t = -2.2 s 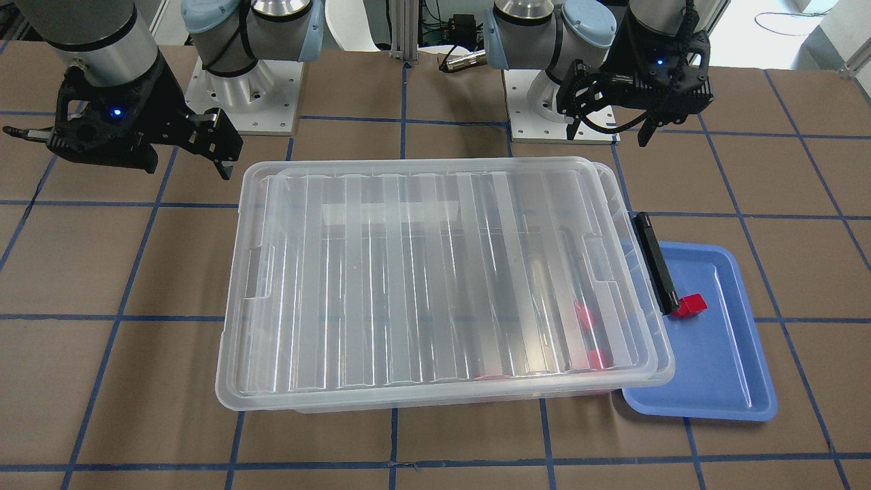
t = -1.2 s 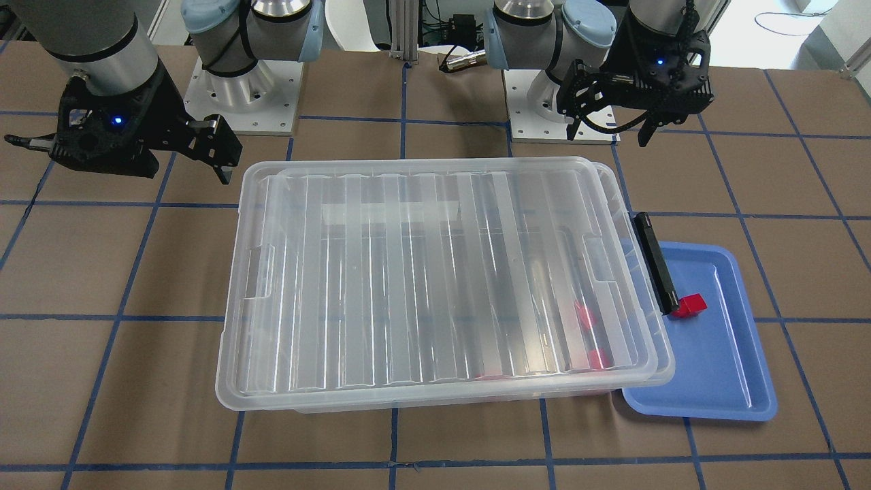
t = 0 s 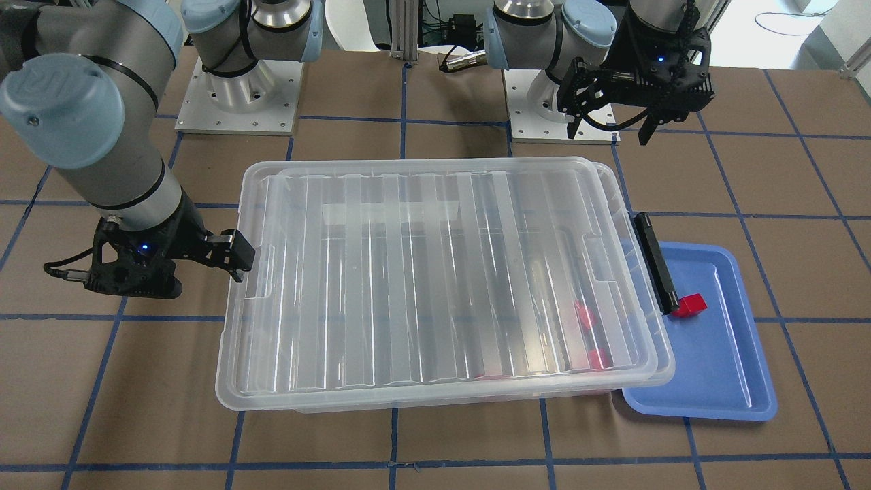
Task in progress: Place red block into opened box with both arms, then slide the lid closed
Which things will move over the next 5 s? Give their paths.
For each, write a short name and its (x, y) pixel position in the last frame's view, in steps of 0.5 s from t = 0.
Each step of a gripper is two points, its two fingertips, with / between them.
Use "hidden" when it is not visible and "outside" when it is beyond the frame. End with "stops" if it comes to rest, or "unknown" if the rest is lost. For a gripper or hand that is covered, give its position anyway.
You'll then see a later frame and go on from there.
clear plastic lid: (438, 276) (438, 276) (431, 277) (423, 277) (404, 278) (370, 279) (338, 279) (313, 278) (302, 277) (296, 277) (290, 276)
robot's right gripper: (238, 274)/(174, 269) (251, 283)/(190, 281) (253, 279)/(193, 278) (245, 281)/(184, 282) (215, 287)/(153, 285) (183, 289)/(121, 284) (147, 288)/(83, 282) (123, 285)/(57, 281) (106, 282)/(40, 279) (101, 281)/(34, 277) (106, 268)/(38, 265)

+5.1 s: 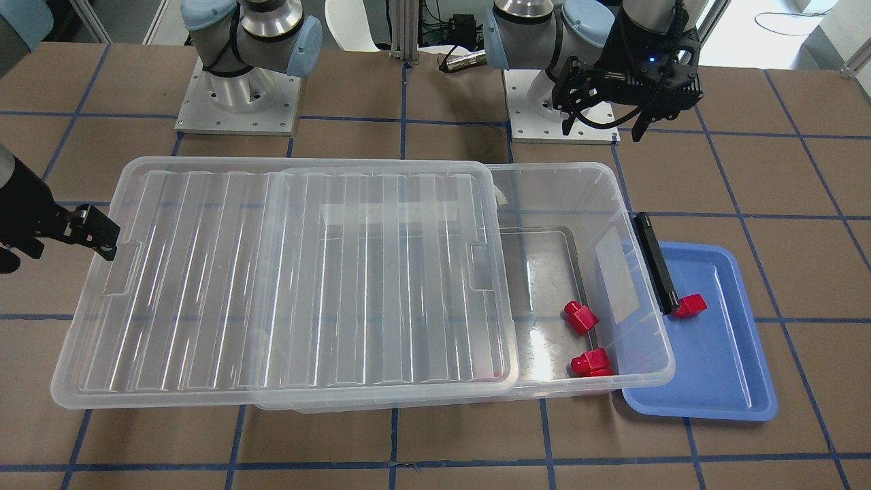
red block: (690, 305) (690, 305) (690, 305) (690, 305) (690, 305) (690, 305) (690, 305) (689, 308) (691, 308) (702, 300) (692, 268)
robot's left gripper: (631, 137)/(568, 130) (631, 141)/(568, 133) (635, 146)/(571, 133) (659, 166)/(598, 145) (728, 245)/(674, 214) (751, 304)/(705, 269) (721, 320)/(682, 285) (705, 323)/(670, 290) (692, 321)/(675, 305) (700, 312)/(685, 300) (720, 276)/(703, 264)
robot's right gripper: (109, 255)/(41, 252) (119, 209)/(48, 206) (140, 201)/(69, 201) (170, 200)/(100, 199) (189, 187)/(119, 185) (195, 173)/(126, 172) stops

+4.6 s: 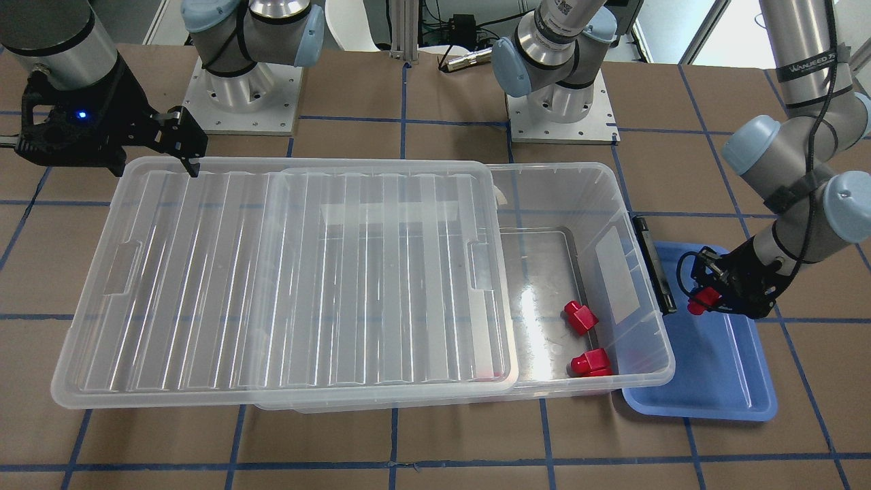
red block: (704, 299) (690, 264) (675, 231) (639, 248) (603, 266) (575, 278) (566, 279) (554, 286) (541, 294) stops
robot's left gripper: (703, 309)/(688, 297) (720, 269)/(703, 258) (675, 235)/(654, 227) (608, 235)/(588, 232) (593, 263)/(574, 262) (578, 273)/(559, 272) (575, 274)/(555, 272) (603, 272)/(552, 266) (633, 206)/(570, 198) (611, 158)/(542, 148) (645, 156)/(578, 150)
robot's right gripper: (194, 172)/(125, 171) (192, 172)/(122, 171) (185, 171)/(114, 169) (184, 172)/(113, 170) (183, 174)/(111, 171) (183, 175)/(112, 172) (184, 175)/(113, 173) (184, 175)/(113, 173) (174, 177)/(103, 174) (117, 191)/(48, 182) (79, 232)/(11, 226)

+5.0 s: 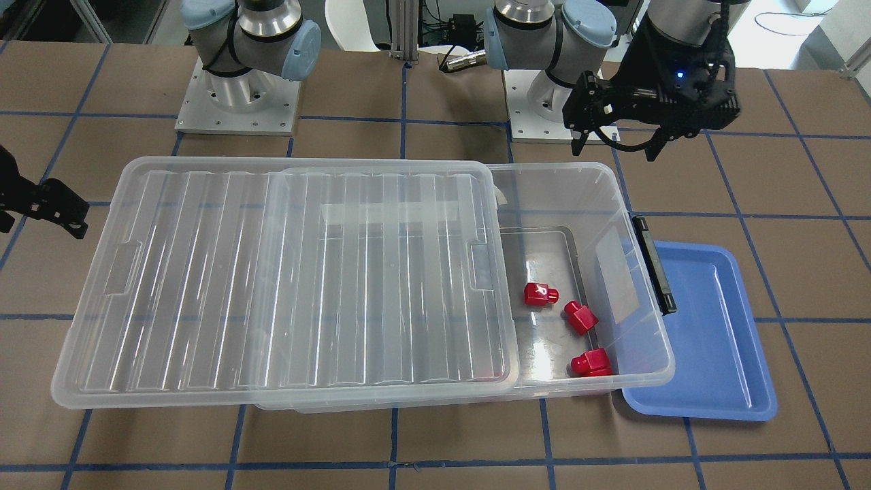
clear plastic lid: (288, 276) (288, 276) (288, 276) (288, 276) (303, 277) (324, 277) (351, 278) (386, 278) (416, 278) (441, 278) (441, 278)
robot's left gripper: (648, 156)/(580, 150) (632, 151)/(564, 147) (657, 146)/(588, 144) (667, 145)/(599, 145) (683, 146)/(616, 148) (679, 151)/(613, 153) (674, 152)/(609, 153) (658, 149)/(591, 148) (660, 148)/(592, 147) (666, 150)/(599, 151) (661, 157)/(595, 157)
robot's right gripper: (80, 231)/(12, 224) (64, 253)/outside (87, 256)/(25, 252) (92, 254)/(31, 250) (100, 252)/(39, 249) (115, 254)/(54, 250) (146, 257)/(85, 253) (185, 260)/(124, 254) (223, 260)/(164, 252) (235, 259)/(176, 251) (222, 258)/(159, 250)

